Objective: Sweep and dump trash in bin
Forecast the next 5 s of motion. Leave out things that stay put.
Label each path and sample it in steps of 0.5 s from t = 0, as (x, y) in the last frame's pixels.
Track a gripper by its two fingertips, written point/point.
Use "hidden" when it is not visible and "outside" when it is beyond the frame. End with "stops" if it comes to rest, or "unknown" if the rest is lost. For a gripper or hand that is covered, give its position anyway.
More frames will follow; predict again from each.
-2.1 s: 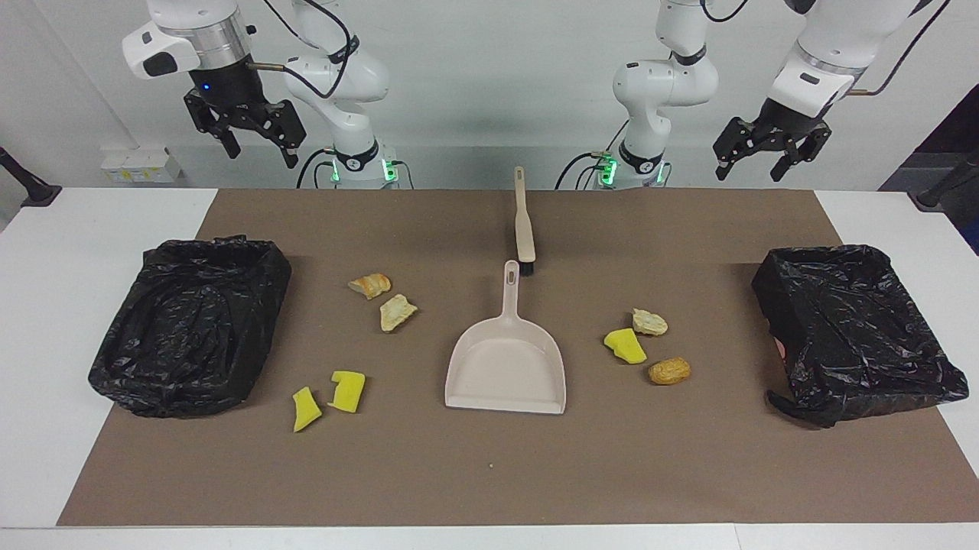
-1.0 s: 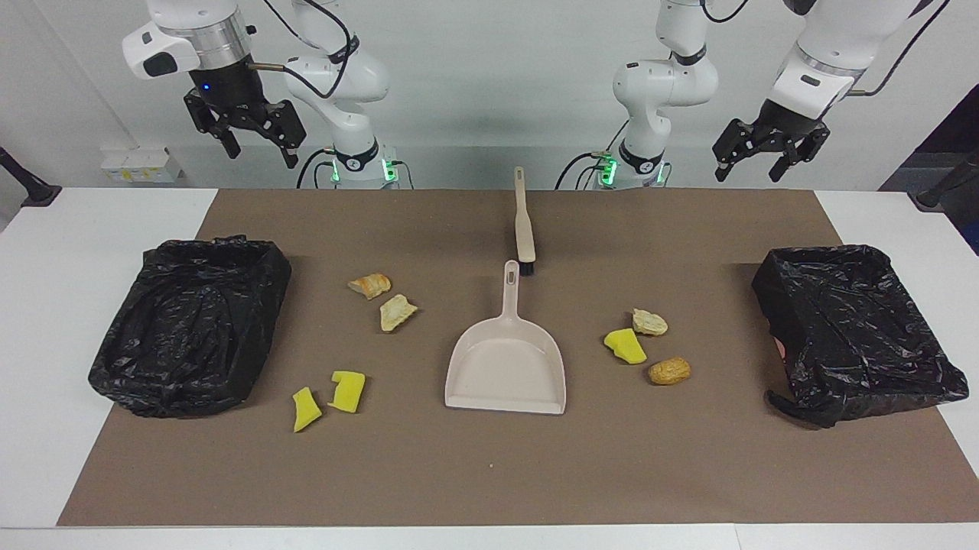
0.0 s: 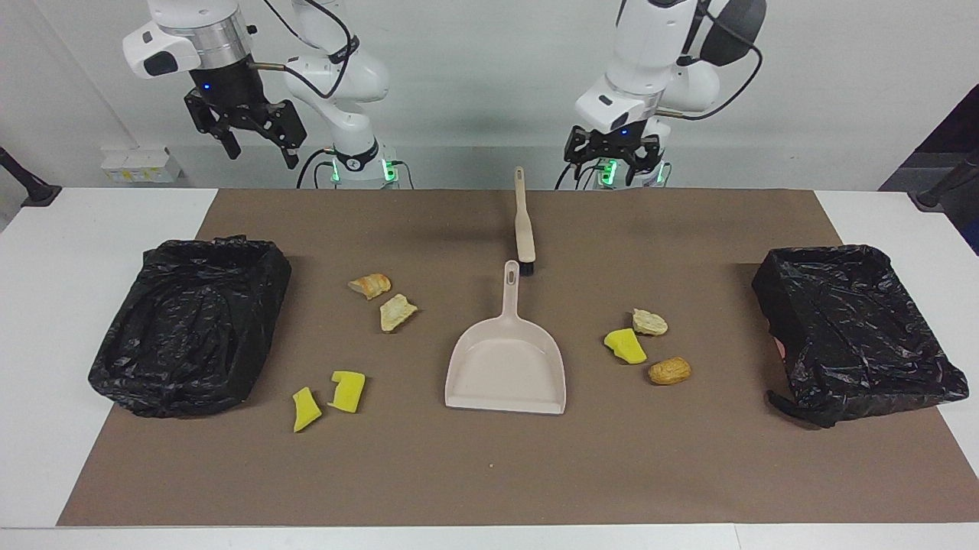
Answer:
beige dustpan: (506, 356) (506, 356) (506, 356) (506, 356) (506, 356) (506, 356) (506, 356) (512, 355) (518, 353) (530, 350) (532, 349)
beige hand brush with black bristles: (523, 225) (523, 225) (523, 225) (523, 225) hidden hidden (671, 257) (688, 299) (706, 345) (697, 349) (669, 331)
golden brown bread roll: (668, 370) (668, 370) (668, 370) (668, 370) (668, 370) (668, 370) (668, 370) (668, 370) (668, 370) (667, 370) (646, 364)
robot's left gripper: (540, 181)/(583, 187) (507, 193)/(542, 199) (500, 193)/(534, 199) (512, 198)/(524, 200) (535, 193)/(545, 194) (592, 189)/(603, 189) (672, 236)/(683, 233) (716, 292)/(728, 290) (695, 311)/(708, 311) (666, 289)/(678, 289) (670, 274)/(682, 273)
robot's right gripper: (249, 171)/(303, 180) (324, 240)/(377, 247) (421, 290)/(471, 297) (479, 305)/(525, 310) (494, 315)/(538, 318) (487, 303)/(528, 305) (497, 303)/(532, 303) (505, 304)/(521, 304) (508, 297)/(522, 296) (486, 300)/(498, 292) (462, 314)/(470, 303)

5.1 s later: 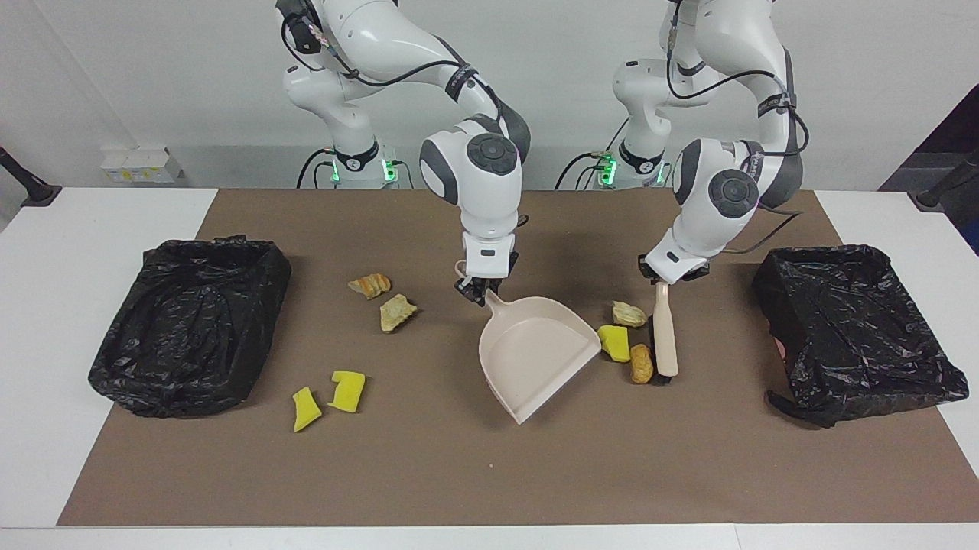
beige dustpan: (532, 348) (504, 339) (502, 334) (506, 334) (509, 334) (510, 335) (507, 335) (504, 336) (500, 335) (483, 335) (439, 327)
beige hand brush with black bristles: (662, 327) (665, 309) (644, 307) (635, 313) (630, 321) (616, 324) (588, 320) (559, 316) (555, 308) (555, 271) (528, 235)
yellow sponge piece: (613, 342) (612, 342) (611, 343) (585, 338) (552, 330) (529, 324) (522, 320) (515, 317) (509, 314) (493, 312) (451, 305)
pale bread chunk: (629, 313) (626, 313) (614, 313) (587, 310) (558, 305) (539, 302) (536, 301) (533, 300) (530, 300) (516, 299) (475, 290)
golden brown bread roll: (641, 362) (642, 362) (638, 364) (622, 369) (603, 374) (580, 373) (550, 363) (520, 353) (501, 346) (485, 345) (443, 338)
robot's left gripper: (672, 273)/(684, 271) (641, 272)/(651, 270) (598, 274)/(609, 273) (549, 265)/(560, 266) (598, 270)/(610, 272) (649, 324)/(662, 327) (617, 319)/(629, 323) (563, 284)/(573, 288) (564, 257)/(576, 258) (554, 218)/(566, 218) (515, 203)/(526, 203)
robot's right gripper: (456, 317)/(464, 306) (447, 322)/(450, 310) (456, 330)/(456, 318) (457, 332)/(457, 320) (458, 333)/(458, 321) (458, 334)/(458, 322) (450, 334)/(450, 322) (449, 334)/(449, 322) (442, 337)/(442, 325) (426, 342)/(425, 329) (376, 332)/(377, 319)

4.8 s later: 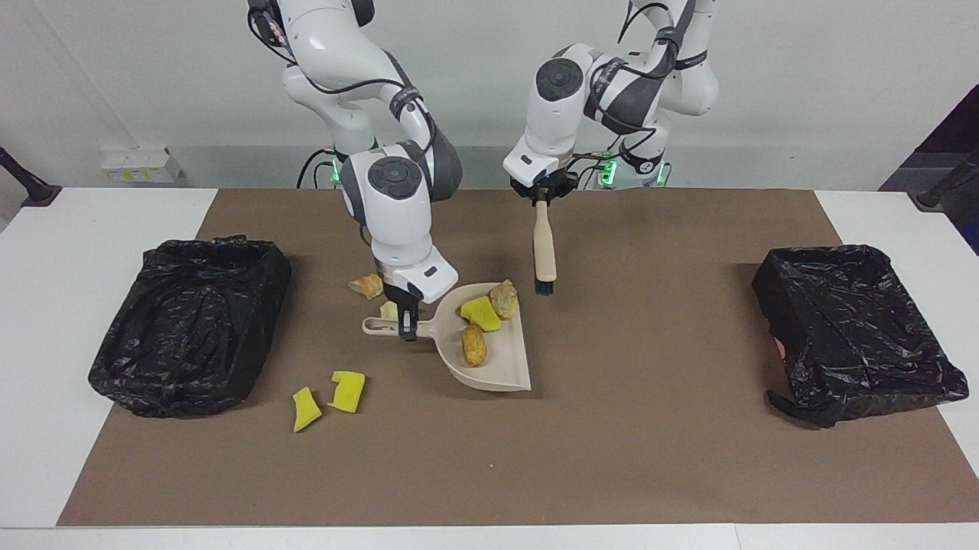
beige dustpan: (470, 335) (408, 325) (321, 312) (190, 281) (151, 284) (155, 299) (145, 296) (121, 287) (112, 285) (122, 287) (153, 299)
beige hand brush with black bristles: (543, 241) (523, 234) (522, 238) stops
yellow sponge piece: (480, 312) (423, 303) (342, 290) (217, 260) (176, 263) (187, 278) (188, 276) (176, 270) (183, 281) (199, 293) hidden
pale bread chunk: (503, 298) (449, 289) (370, 278) (248, 249) (210, 256) (225, 282) (243, 297) stops
golden brown bread roll: (473, 345) (413, 335) (326, 321) (194, 289) (149, 289) (171, 308) (205, 318) (229, 318) stops
robot's left gripper: (530, 204)/(541, 204) (513, 205)/(523, 204) (508, 207)/(518, 206) (510, 215)/(521, 214) (511, 219)/(523, 219) (501, 219)/(536, 217) (538, 251)/(577, 247) (607, 257)/(649, 254) (665, 235)/(711, 236) (680, 230)/(727, 231) (680, 230)/(727, 230)
robot's right gripper: (405, 338)/(406, 325) (332, 329)/(335, 316) (230, 310)/(236, 297) (116, 274)/(125, 262) (63, 265)/(73, 254) (78, 270)/(88, 257) (67, 252)/(78, 239) (46, 241)/(57, 227) (64, 246)/(72, 232) (58, 238)/(66, 225) (80, 243)/(93, 231)

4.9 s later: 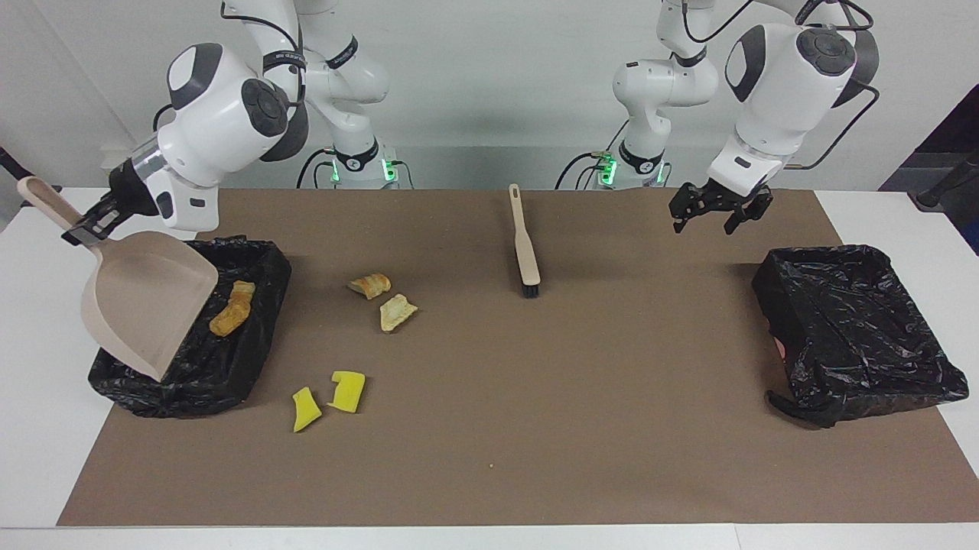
beige dustpan: (138, 292) (212, 328) (279, 357) (366, 388) (450, 406) (513, 394) (539, 386) stops
robot's left gripper: (680, 230)/(727, 230) (680, 229)/(727, 230) (718, 204)/(771, 201) (734, 211)/(787, 207) (733, 213)/(787, 209) (730, 235)/(782, 233) (726, 244)/(779, 243) (726, 244)/(779, 243) (729, 251)/(783, 250) (730, 270)/(783, 269) (664, 307)/(716, 306)
robot's right gripper: (70, 239)/(82, 227) (149, 268)/(166, 260) (233, 293)/(252, 287) (339, 325)/(358, 323) (443, 338)/(460, 338) (499, 332)/(514, 331) (524, 323)/(539, 322) (529, 324)/(544, 323) (523, 327)/(541, 326) (520, 319)/(548, 320) (481, 289)/(525, 295)

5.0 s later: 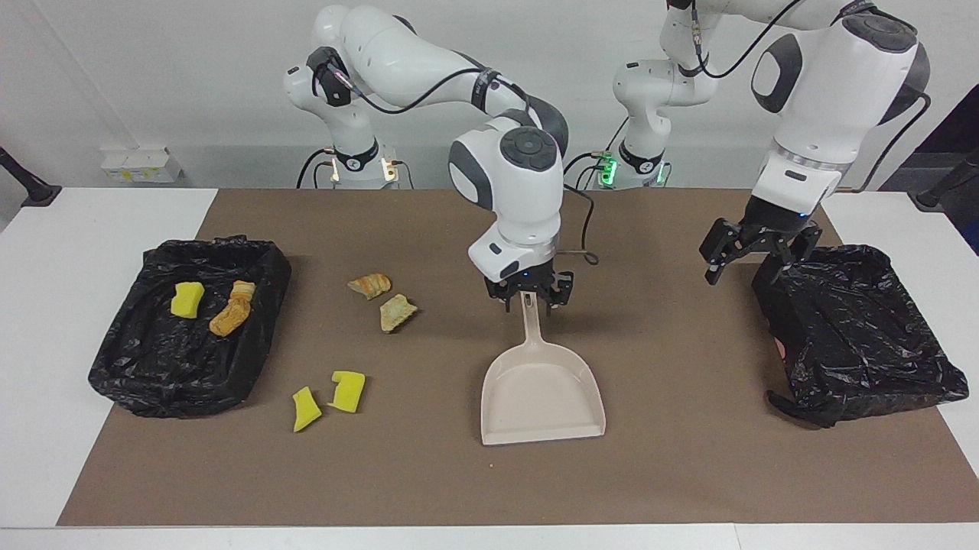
beige dustpan: (541, 383) (541, 383) (541, 383) (541, 383) (541, 383) (541, 383) (555, 396) (586, 372) (607, 350) (599, 346) (592, 345)
beige hand brush with black bristles: hidden (525, 244) (525, 244) (525, 244) (525, 244) (525, 244) (525, 244) (525, 245) (516, 246) (487, 246) (459, 244)
robot's left gripper: (670, 305)/(722, 304) (561, 327)/(609, 326) (529, 332)/(575, 332) (502, 323)/(545, 325) (522, 328)/(546, 328) (558, 336)/(573, 339) (633, 320)/(646, 330) (658, 314)/(668, 326) (651, 309)/(659, 321) (642, 306)/(649, 317) (628, 305)/(635, 317)
robot's right gripper: (482, 292)/(525, 298) (476, 257)/(523, 262) (481, 235)/(526, 238) (488, 212)/(530, 212) (493, 200)/(532, 199) (505, 203)/(542, 199) (505, 209)/(539, 205) (510, 212)/(529, 210) (511, 216)/(521, 215) (482, 207)/(493, 207) (443, 205)/(454, 207)

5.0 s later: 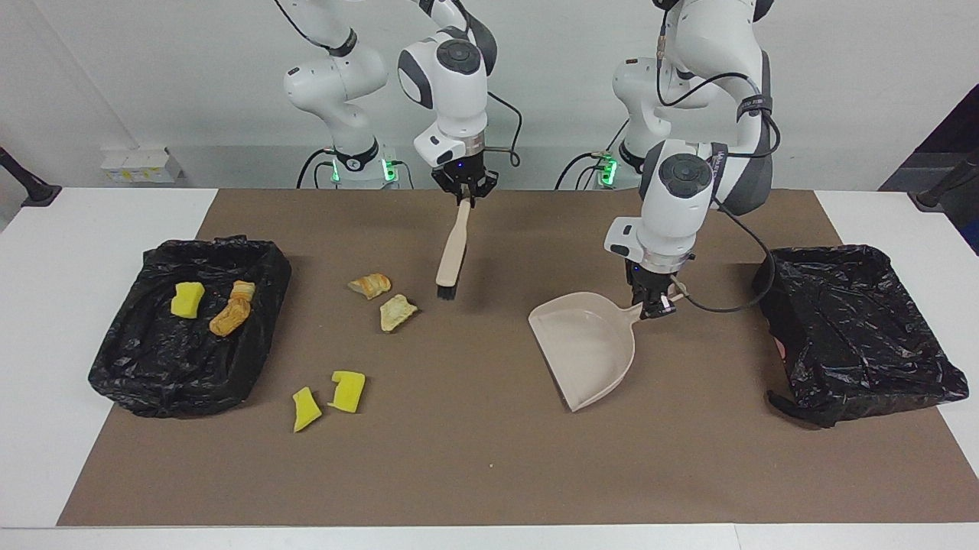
beige dustpan: (592, 345) (567, 336) (532, 321) stops
beige hand brush with black bristles: (454, 244) (408, 250) (341, 261) (359, 259) (377, 272) (394, 301) (424, 309) (478, 288) (507, 276) (470, 288) (383, 317)
orange-crusted bread chunk: (370, 284) (370, 284) (370, 284) (374, 283) (385, 293) (402, 312) (431, 315) (471, 305) (486, 298) stops
pale bread wedge: (398, 312) (398, 312) (398, 312) (398, 312) (403, 319) (414, 333) (444, 334) (502, 315) (529, 303) stops
robot's left gripper: (624, 304)/(631, 316) (583, 289)/(589, 300) (575, 284)/(582, 294) stops
robot's right gripper: (440, 206)/(450, 208) (400, 217)/(410, 220) (358, 218)/(367, 223) (376, 212)/(385, 216) (396, 236)/(405, 240) (415, 271)/(425, 275) (447, 263)/(458, 265) (486, 241)/(497, 240) (498, 234)/(509, 232) (441, 243)/(453, 240) (346, 277)/(358, 275)

